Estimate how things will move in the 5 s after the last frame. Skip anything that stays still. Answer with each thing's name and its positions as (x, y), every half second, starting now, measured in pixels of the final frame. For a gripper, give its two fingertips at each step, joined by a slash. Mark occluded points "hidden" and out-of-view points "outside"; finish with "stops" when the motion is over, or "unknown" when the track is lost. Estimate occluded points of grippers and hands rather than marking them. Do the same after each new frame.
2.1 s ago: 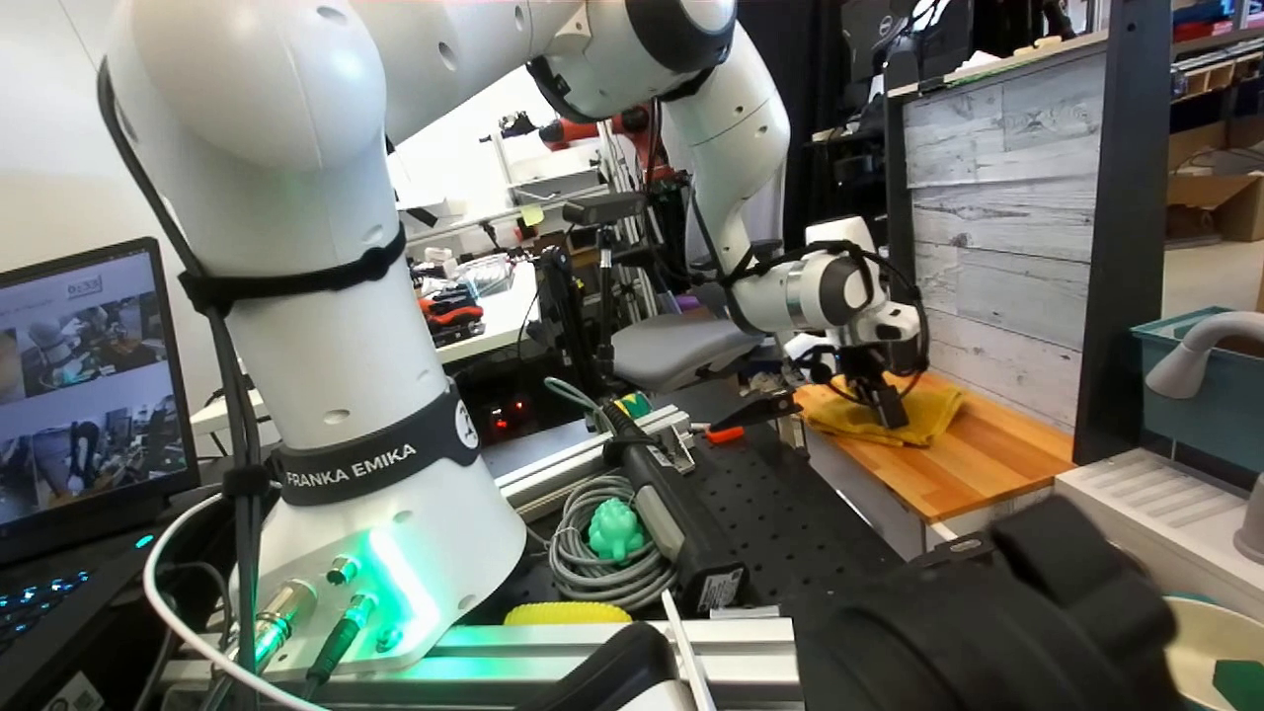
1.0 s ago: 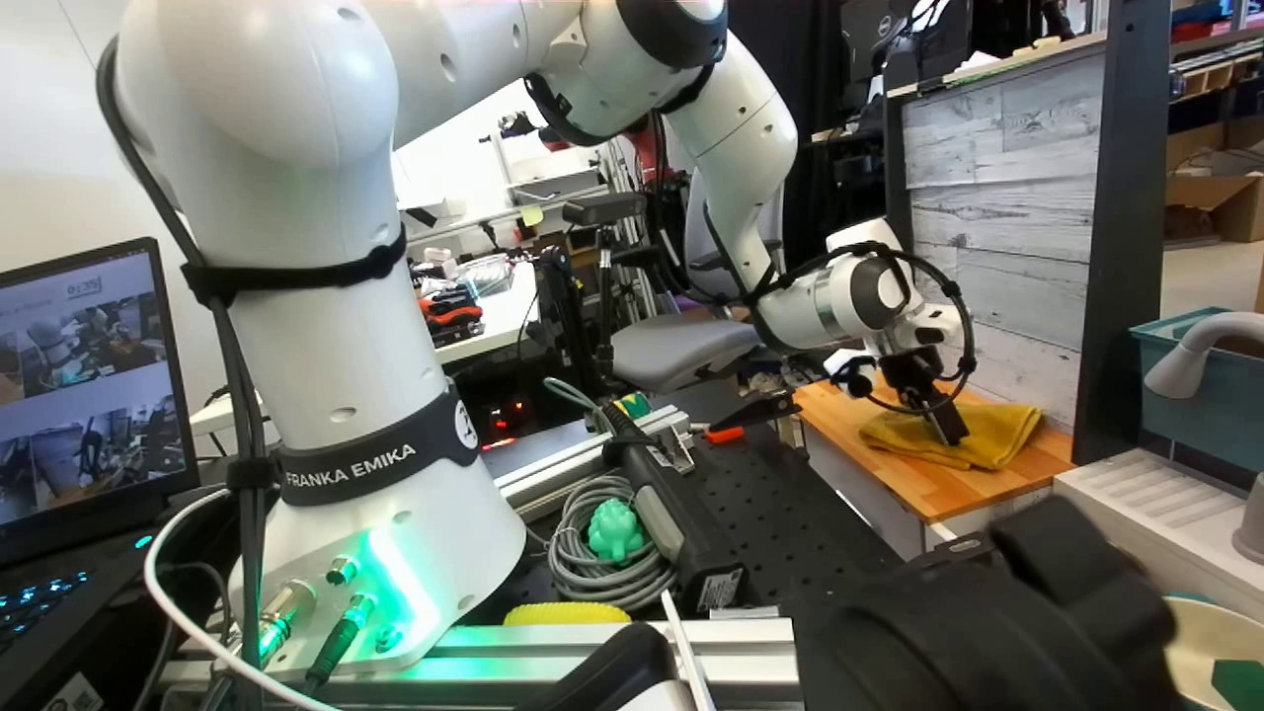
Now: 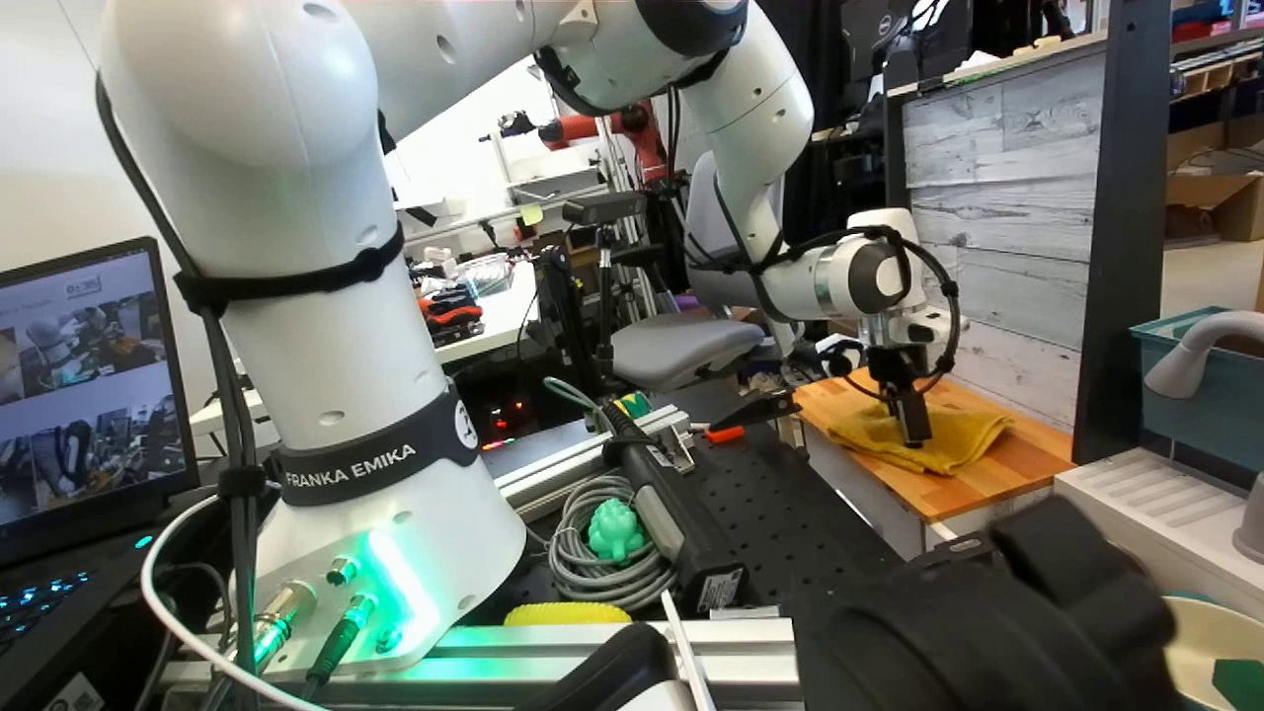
yellow cloth: (918, 433) (894, 422) (869, 411) (860, 406) (861, 404) (863, 403) (915, 421) (934, 428) (881, 409) (912, 420) (878, 406)
gripper: (917, 462)/(901, 439) (874, 449)/(853, 425) (844, 432)/(823, 407) (867, 432)/(843, 406) (934, 454)/(908, 429) (869, 431)/(847, 405) (894, 432)/(875, 409) (944, 457)/(922, 434) (859, 425)/(837, 405) (949, 456)/(922, 436) (937, 447)/(904, 430)

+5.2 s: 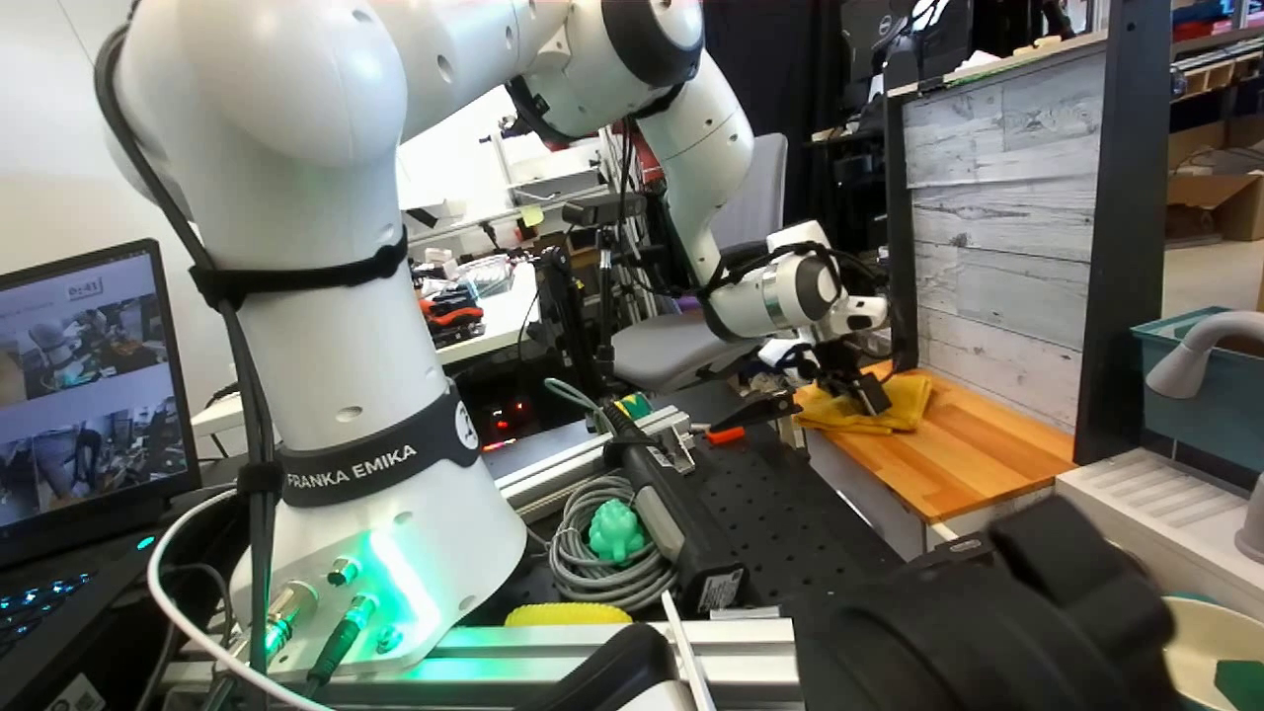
yellow cloth: (865, 401) (869, 421) (882, 421) (895, 420) (914, 422) (939, 430) (863, 394) (936, 424) (901, 407) (915, 411) (935, 418)
gripper: (875, 427)/(845, 411) (872, 445)/(846, 426) (917, 484)/(891, 458) (837, 430)/(815, 403) (933, 452)/(906, 425) (938, 456)/(911, 428) (859, 409)/(840, 390) (943, 432)/(924, 417) (910, 402)/(882, 394) (912, 419)/(883, 407) (954, 453)/(921, 430)

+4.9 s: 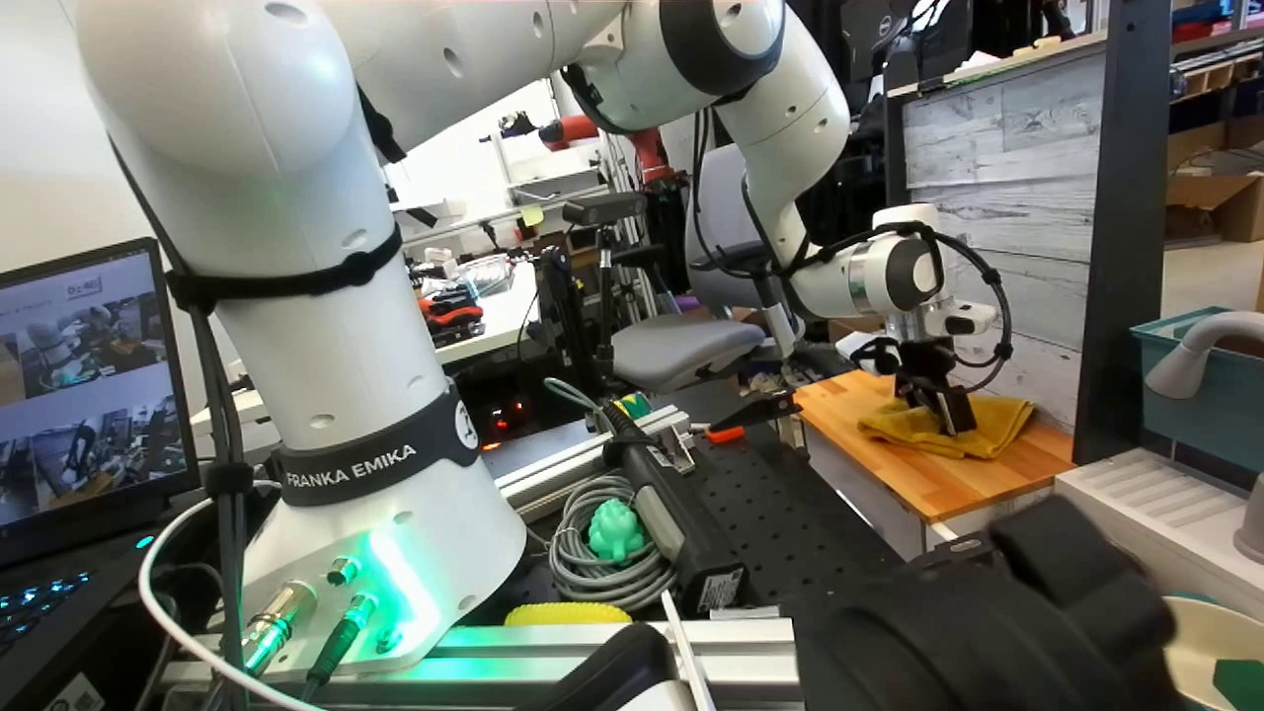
yellow cloth: (948, 423) (900, 407) (869, 407) stops
gripper: (953, 452)/(921, 431) (910, 438)/(874, 414) (876, 411)/(846, 386) (899, 357)/(867, 331) (969, 362)/(931, 333) (1027, 407)/(983, 373) (1122, 524)/(1062, 475) (1120, 559)/(1073, 519) (1123, 588)/(1062, 534) (1205, 566)/(1118, 514) outside

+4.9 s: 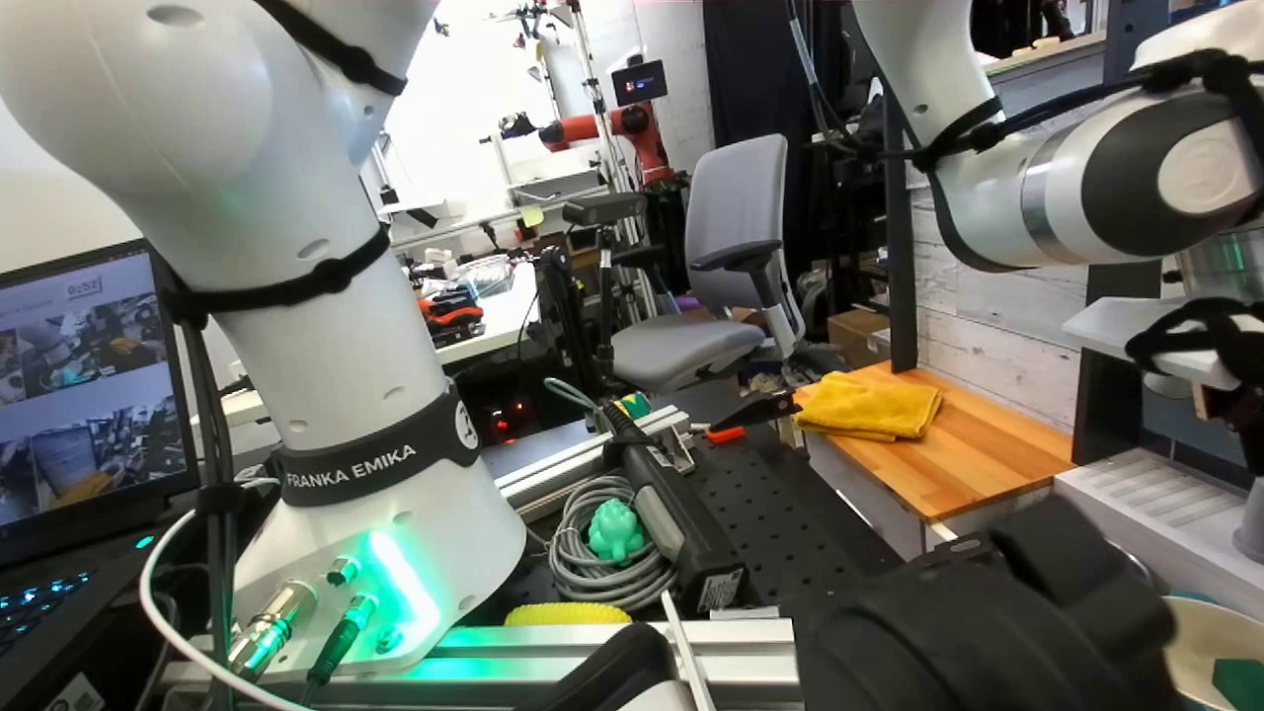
light blue and brown plush toy: hidden hidden hidden hidden hidden hidden hidden (1228, 612) (1193, 666) stops
gripper: outside outside/(1258, 490) outside outside outside outside outside (1216, 592)/(1194, 575) outside/(1250, 545) outside outside

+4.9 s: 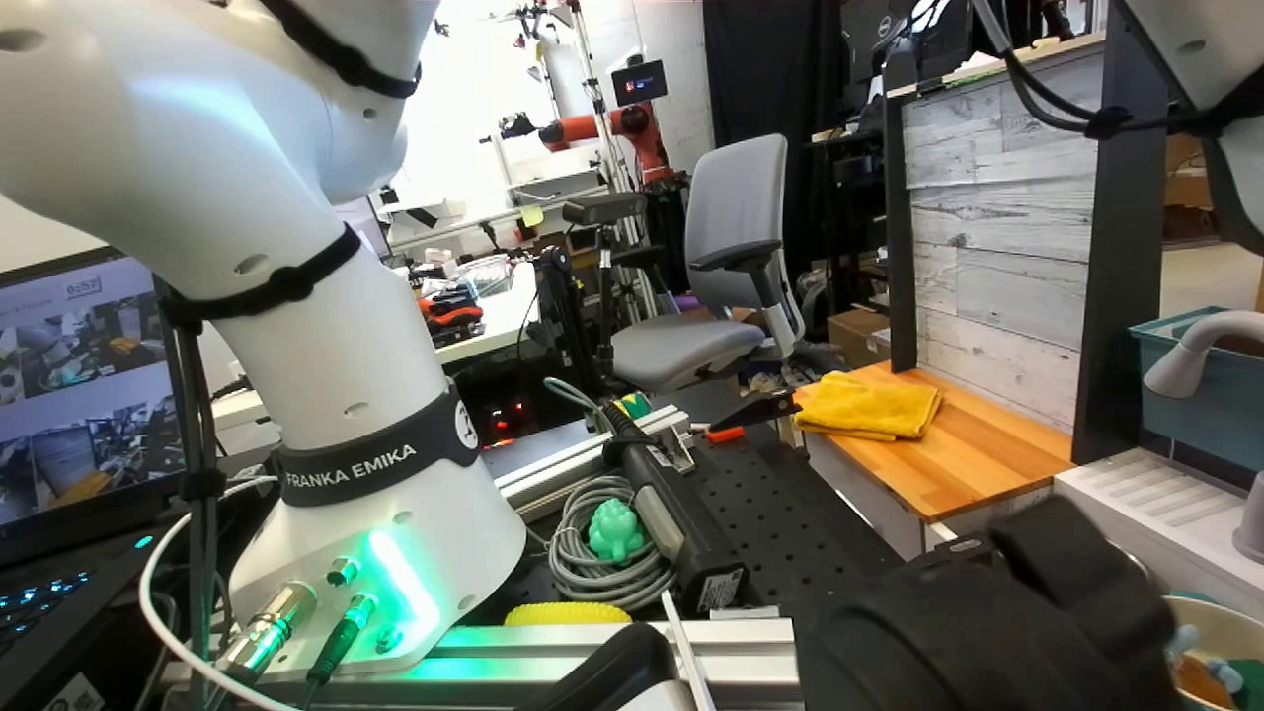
gripper: outside outside outside outside outside outside outside outside outside/(1254, 575) outside outside

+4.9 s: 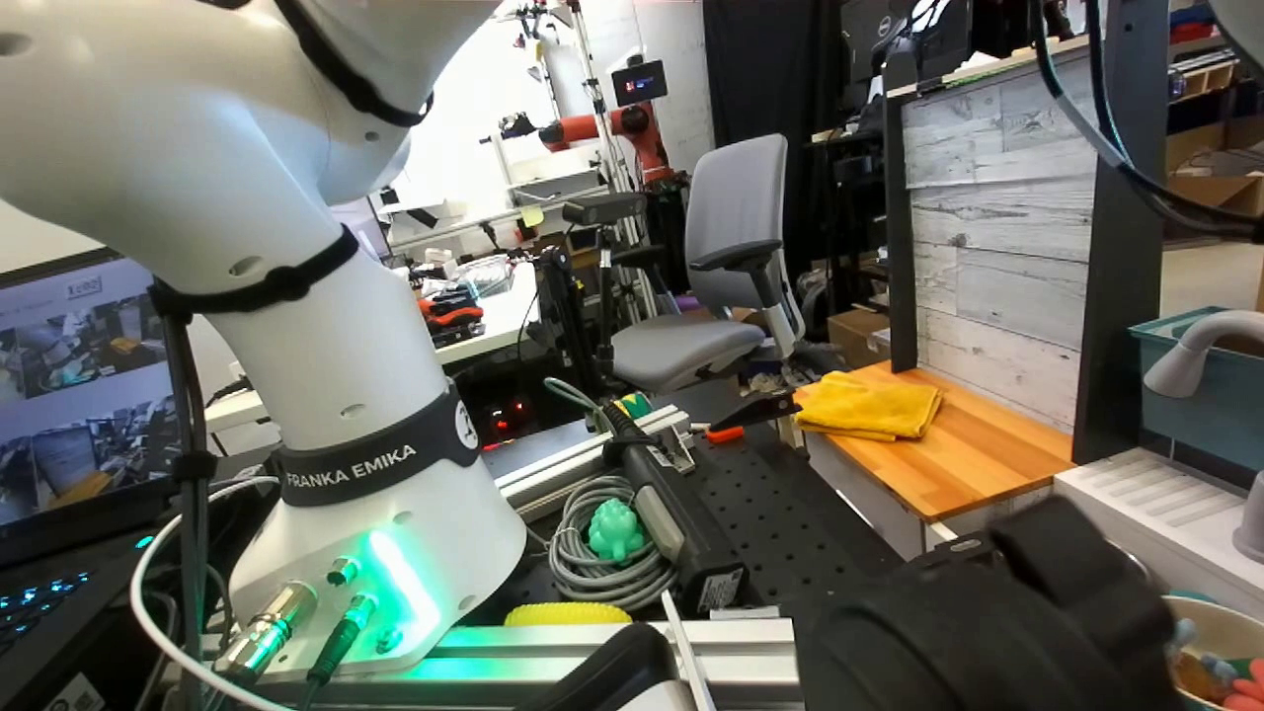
small yellow toy: hidden hidden hidden hidden hidden hidden hidden hidden hidden (1191, 620) (1181, 689)
gripper: outside outside outside outside outside outside outside outside outside (1211, 622)/(1164, 587) outside/(1163, 560)

